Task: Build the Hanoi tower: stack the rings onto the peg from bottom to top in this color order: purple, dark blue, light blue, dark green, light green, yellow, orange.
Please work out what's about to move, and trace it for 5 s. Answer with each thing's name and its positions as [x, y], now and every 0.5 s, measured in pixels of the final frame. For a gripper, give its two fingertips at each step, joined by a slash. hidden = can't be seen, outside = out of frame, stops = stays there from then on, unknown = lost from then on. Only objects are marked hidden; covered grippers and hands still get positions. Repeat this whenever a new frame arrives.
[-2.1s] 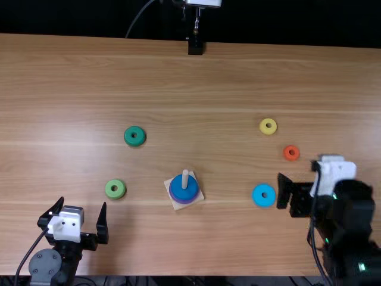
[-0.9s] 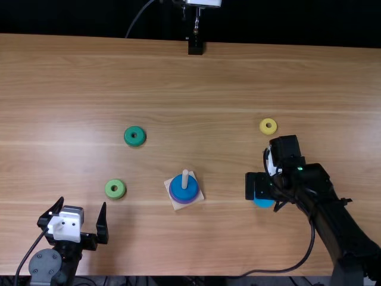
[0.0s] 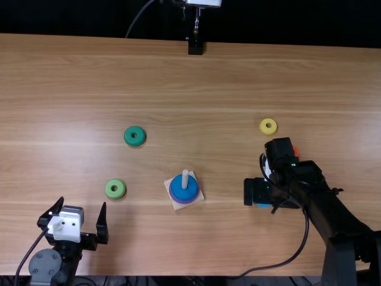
light blue ring: [264, 195] [268, 195] hidden hidden hidden hidden hidden hidden hidden [184, 186] [184, 186]
robot's right gripper: [246, 197]/[279, 198] [259, 195]/[282, 196] [252, 180]/[277, 178] [220, 172]/[247, 165] [191, 170]/[217, 160] [176, 178]/[202, 168] [172, 179]/[197, 169] [170, 178]/[196, 169] [170, 179]/[196, 169] [167, 179]/[197, 170] [164, 178]/[200, 167]

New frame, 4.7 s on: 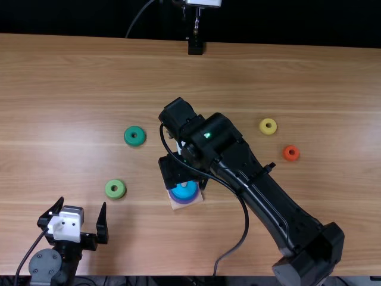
robot's left gripper: [66, 199]/[105, 204] [66, 199]/[105, 204] [66, 199]/[105, 204] [66, 199]/[105, 204] [66, 199]/[105, 204] [66, 199]/[105, 204] [66, 199]/[105, 204] [66, 199]/[105, 204] [66, 199]/[105, 204] [66, 199]/[105, 204] [59, 183]/[102, 190]
robot's right gripper: [166, 180]/[198, 170] [167, 170]/[203, 158] [219, 99]/[262, 96] [284, 120]/[332, 118] [300, 173]/[347, 173] [282, 194]/[324, 191] [275, 197]/[314, 195] [277, 199]/[316, 198] stops

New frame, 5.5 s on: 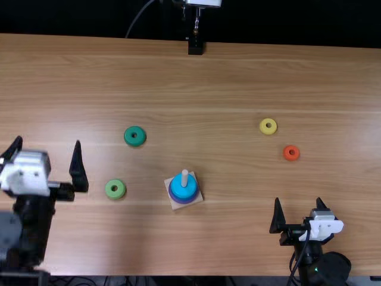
robot's left gripper: [25, 137]/[79, 141] [74, 103]/[116, 111] [107, 125]/[141, 133] [116, 127]/[148, 135] [117, 131]/[149, 139] [118, 134]/[149, 142] [126, 134]/[146, 139] [120, 146]/[140, 151] [112, 143]/[135, 150] [139, 146]/[163, 154] [160, 151]/[184, 159]

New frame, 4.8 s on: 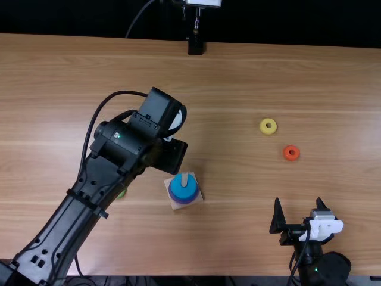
robot's left gripper: [154, 147]/[179, 156] [165, 160]/[190, 168] [170, 167]/[195, 176] [173, 167]/[198, 177] [171, 171]/[196, 181] [171, 175]/[194, 184] [169, 176]/[193, 186] [138, 158]/[165, 164] [112, 160]/[136, 159] [121, 164]/[143, 163] [122, 165]/[142, 163]

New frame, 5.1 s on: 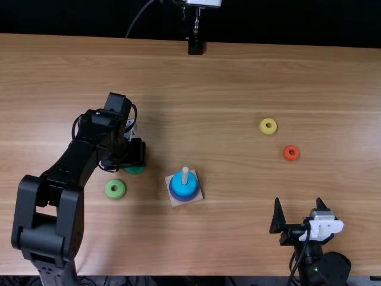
dark green ring: [134, 164] [133, 162] [133, 160] [133, 160] [133, 160] [133, 160] [132, 160] [130, 157] [139, 152] [160, 155] [179, 166]
robot's left gripper: [122, 165]/[143, 163] [117, 153]/[145, 157] [111, 147]/[140, 162] [113, 147]/[143, 163] [116, 150]/[145, 167] [120, 152]/[143, 165] [123, 158]/[142, 167] [118, 154]/[140, 161] [131, 150]/[155, 158] [151, 150]/[176, 158] [166, 159]/[192, 168]

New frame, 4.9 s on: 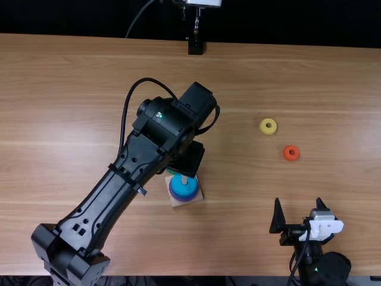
dark green ring: [176, 164] [181, 167] [183, 169] [185, 171] [185, 173] [185, 179] stops
robot's left gripper: [164, 157]/[189, 166] [169, 161]/[194, 170] [171, 163]/[196, 172] [174, 165]/[199, 174] [174, 165]/[199, 175] [170, 163]/[199, 173] [162, 160]/[198, 171] [132, 133]/[171, 136] [100, 171]/[139, 171] [93, 183]/[130, 188] [96, 179]/[130, 186]

